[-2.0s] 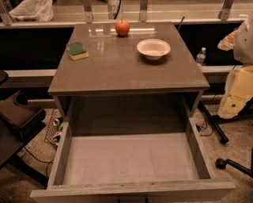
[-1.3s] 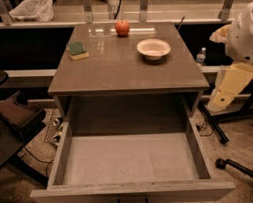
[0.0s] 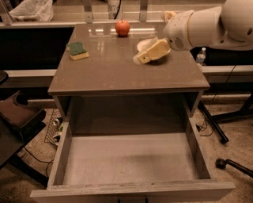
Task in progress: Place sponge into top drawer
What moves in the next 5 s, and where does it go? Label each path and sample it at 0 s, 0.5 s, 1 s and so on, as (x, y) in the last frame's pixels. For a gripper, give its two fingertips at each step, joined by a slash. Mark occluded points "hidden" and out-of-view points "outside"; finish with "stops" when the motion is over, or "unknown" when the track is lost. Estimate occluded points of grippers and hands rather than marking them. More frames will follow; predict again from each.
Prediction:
robot gripper: (136, 60)/(164, 15) (134, 56)/(165, 11) (130, 55)/(162, 11) (117, 53)/(151, 17) (100, 48)/(135, 21) (96, 46)/(130, 21) (91, 46)/(124, 23) (85, 49)/(119, 25) (80, 51)/(113, 27) (78, 51)/(111, 28) (76, 51)/(110, 29)

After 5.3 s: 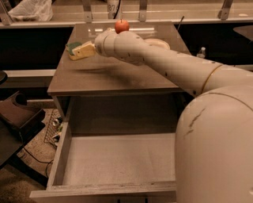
green and yellow sponge: (77, 51) (77, 51) (77, 51) (77, 51) (77, 51) (77, 51) (77, 51) (72, 51) (71, 51) (77, 44) (82, 37)
robot gripper: (74, 52)/(109, 30) (71, 52)/(105, 30) (68, 52)/(100, 30) (66, 52)/(95, 30) (65, 52)/(92, 31) (62, 57)/(88, 36) (62, 59)/(81, 43) (66, 56)/(75, 48) (66, 56)/(74, 49) (71, 50)/(80, 43) (77, 45)/(85, 37)

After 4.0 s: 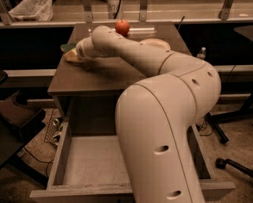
green and yellow sponge: (71, 51) (77, 44) (82, 37) (90, 35) (100, 47) (115, 63) (132, 82) (145, 101) (141, 116) (130, 120) (123, 122)
robot gripper: (66, 56)/(74, 49) (71, 50)/(80, 43) (77, 45)/(85, 37) (85, 43)/(94, 35) (97, 56)/(107, 45) (112, 74)/(123, 61) (130, 93)/(141, 80) (144, 114)/(154, 100) (142, 128)/(150, 115) (132, 130)/(139, 116) (126, 131)/(132, 117)

